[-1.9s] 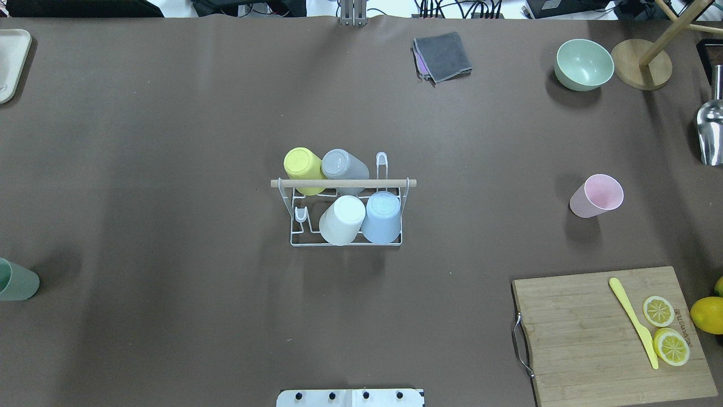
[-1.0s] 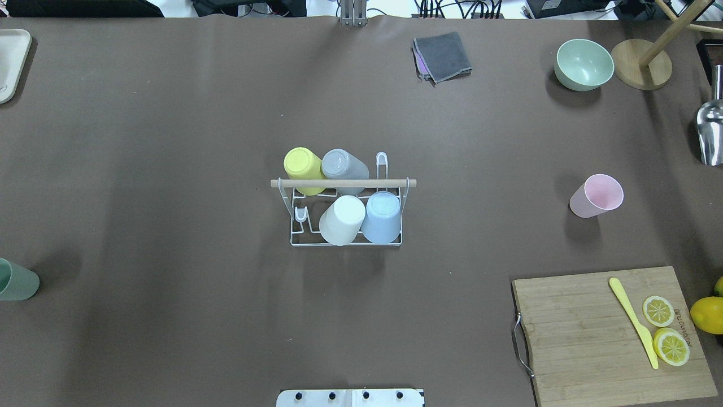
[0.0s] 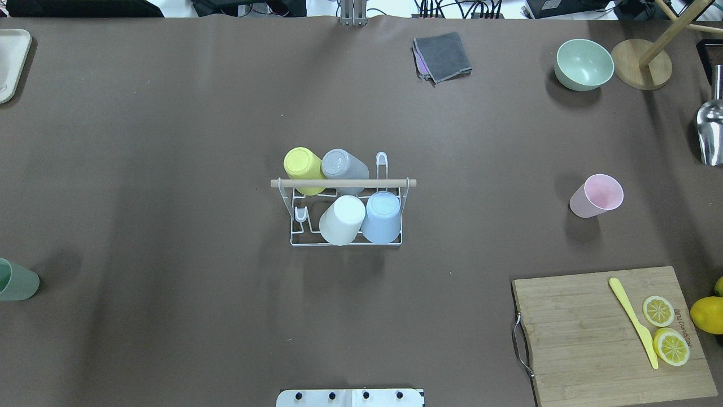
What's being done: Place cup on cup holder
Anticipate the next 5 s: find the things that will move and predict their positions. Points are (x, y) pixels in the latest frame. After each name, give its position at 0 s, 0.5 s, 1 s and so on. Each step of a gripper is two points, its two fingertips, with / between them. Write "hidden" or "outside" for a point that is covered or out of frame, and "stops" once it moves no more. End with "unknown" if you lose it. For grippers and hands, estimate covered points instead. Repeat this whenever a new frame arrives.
robot's right gripper: outside outside outside outside (659, 108)/(708, 108) (602, 121)/(648, 119) (583, 133)/(623, 131) (574, 147)/(611, 145) (572, 161)/(609, 157) (569, 174)/(606, 168) (560, 191)/(596, 183)

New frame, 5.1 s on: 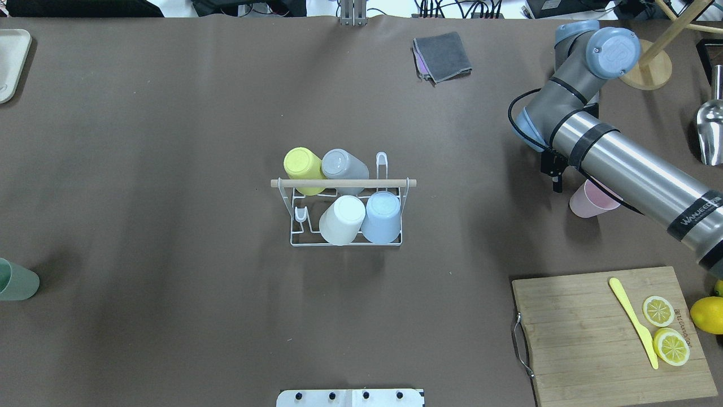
robot's left gripper: outside outside outside outside outside/(21, 137) outside/(33, 152) outside/(42, 170) outside/(34, 193) outside/(33, 213) outside/(33, 228) outside/(30, 233)
robot's right gripper: (559, 194)/(595, 185) (561, 199)/(596, 191) (564, 199)/(600, 190) (572, 199)/(607, 191) (574, 200)/(609, 191) (573, 204)/(608, 195) (573, 207)/(608, 198) (570, 207)/(606, 198) (571, 208)/(603, 200) (575, 209)/(601, 203) (578, 202)/(605, 196)

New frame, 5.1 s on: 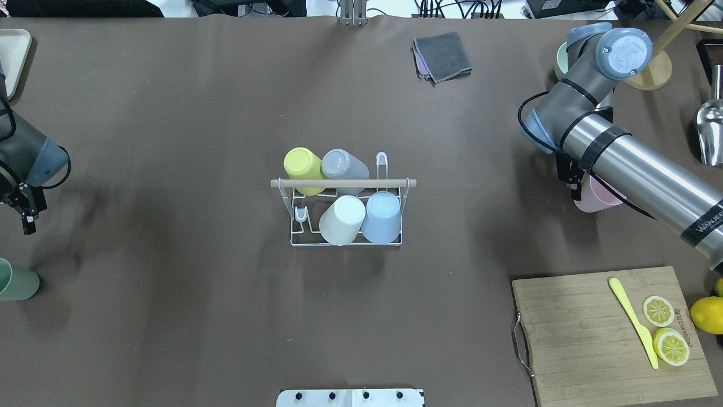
pink cup: (599, 191) (607, 156) (615, 121) (615, 89) (608, 60) (591, 35) (538, 17) (483, 40) (438, 78) (423, 94) (414, 104)
robot's left gripper: outside/(31, 233) outside/(35, 237) outside/(32, 244) outside/(34, 247) outside/(41, 252) outside/(39, 257) outside/(38, 263) outside/(34, 272) outside/(30, 276) outside/(27, 281) outside/(21, 287)
robot's right gripper: (579, 198)/(606, 192) (584, 171)/(612, 166) (583, 136)/(610, 130) (601, 96)/(628, 85) (584, 63)/(611, 49) (556, 22)/(583, 9) (513, 7)/outside (454, 35)/(479, 22) (414, 78)/(439, 61) (399, 97)/(424, 77) (395, 96)/(419, 76)

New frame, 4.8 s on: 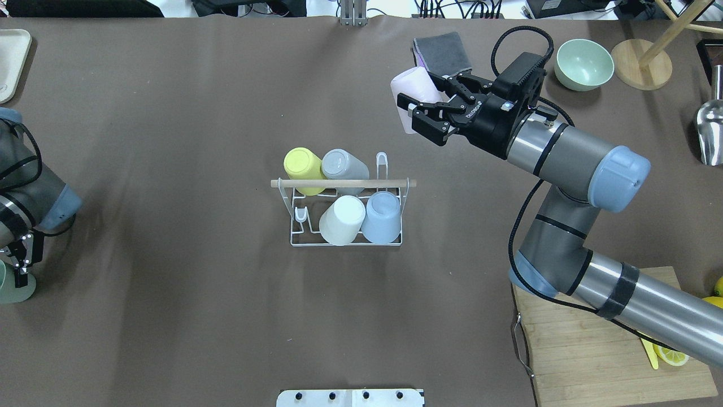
pink cup: (417, 99) (406, 113) (399, 119) (395, 122) (389, 126) (385, 137) (383, 145) (382, 150) (382, 155) (382, 155) (387, 166)
mint green cup: (8, 282) (8, 282) (9, 266) (10, 240) (12, 199) (41, 156) (59, 124) (72, 96) (86, 71) (101, 57) (147, 73)
robot's left gripper: outside/(24, 284) outside/(20, 287) outside/(23, 282) outside/(25, 251) outside/(21, 202) (30, 158)/(59, 155) (59, 120)/(86, 115) (76, 96)/(99, 89) (83, 72)/(101, 65) (98, 57)/(111, 53) (148, 72)/(157, 70)
robot's right gripper: (397, 96)/(421, 77) (388, 104)/(411, 85) (383, 123)/(404, 104) (378, 120)/(400, 101) (372, 122)/(394, 104) (368, 137)/(388, 117) (367, 141)/(388, 121) (365, 150)/(385, 129) (365, 153)/(385, 133) (365, 152)/(385, 132) (368, 151)/(393, 125)

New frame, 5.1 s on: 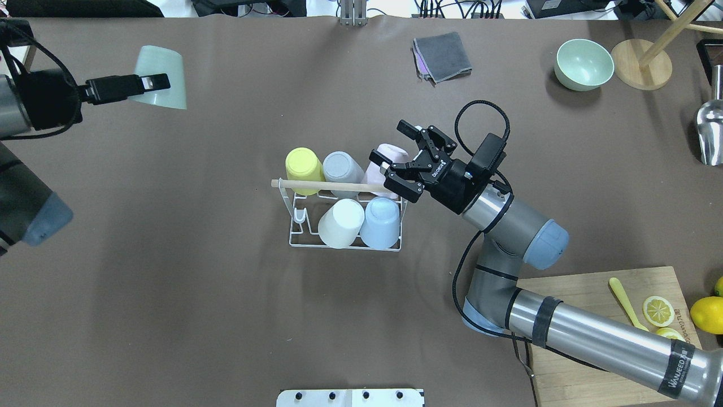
mint green cup: (159, 78) (209, 116) (254, 167) (280, 194) (286, 184) (288, 178) (286, 175) (290, 190) (295, 203) stops
robot's left gripper: (160, 81)/(168, 80) (210, 116)/(217, 119) (256, 163)/(263, 175) (280, 196)/(291, 214) (284, 175)/(302, 190) (285, 172)/(304, 186) (284, 172)/(303, 185) (268, 163)/(296, 176) (260, 155)/(290, 168) (206, 101)/(240, 109) (163, 88)/(205, 94)
robot's right gripper: (369, 151)/(396, 123) (373, 143)/(399, 116) (385, 107)/(413, 80) (400, 55)/(430, 30) (430, 26)/(468, 8) (473, 25)/(520, 10) (489, 33)/(536, 15) (535, 61)/(582, 39) (566, 77)/(612, 54) (630, 111)/(676, 93) (717, 148)/outside

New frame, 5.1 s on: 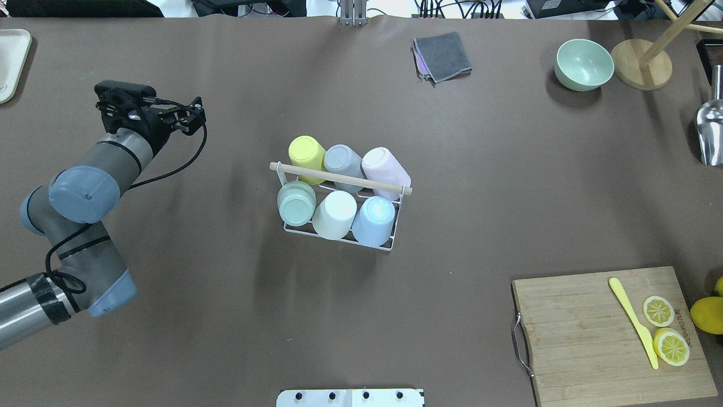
robot's left gripper: (158, 92)/(200, 99) (123, 105)/(166, 113) (78, 107)/(124, 113) (11, 103)/(61, 114) outside/(2, 137) outside outside outside outside outside outside

